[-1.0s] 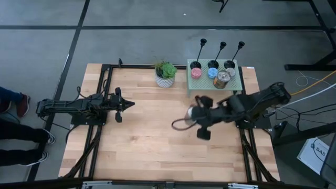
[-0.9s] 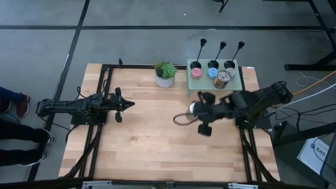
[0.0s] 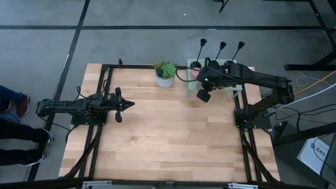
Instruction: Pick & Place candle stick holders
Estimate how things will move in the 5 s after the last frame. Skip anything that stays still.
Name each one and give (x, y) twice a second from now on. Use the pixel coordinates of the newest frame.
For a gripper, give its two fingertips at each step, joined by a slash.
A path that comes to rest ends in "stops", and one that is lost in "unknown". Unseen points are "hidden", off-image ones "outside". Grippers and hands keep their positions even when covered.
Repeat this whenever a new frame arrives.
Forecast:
robot's right gripper: (203, 84)/(203, 84) (203, 80)/(203, 80) (202, 79)/(202, 79) (202, 80)/(202, 80) (202, 80)/(202, 80) (201, 78)/(203, 75) (190, 80)/(194, 75) (183, 92)/(185, 86) (186, 132)/(184, 125) (196, 141)/(193, 135) (202, 128)/(201, 122)

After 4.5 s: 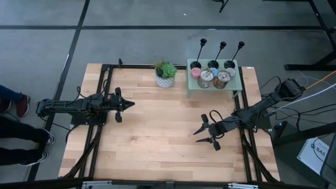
robot's right gripper: (196, 141)/(193, 135) (202, 128)/(201, 122) (205, 121)/(204, 115) (206, 111)/(208, 105) (209, 116)/(209, 109) stops

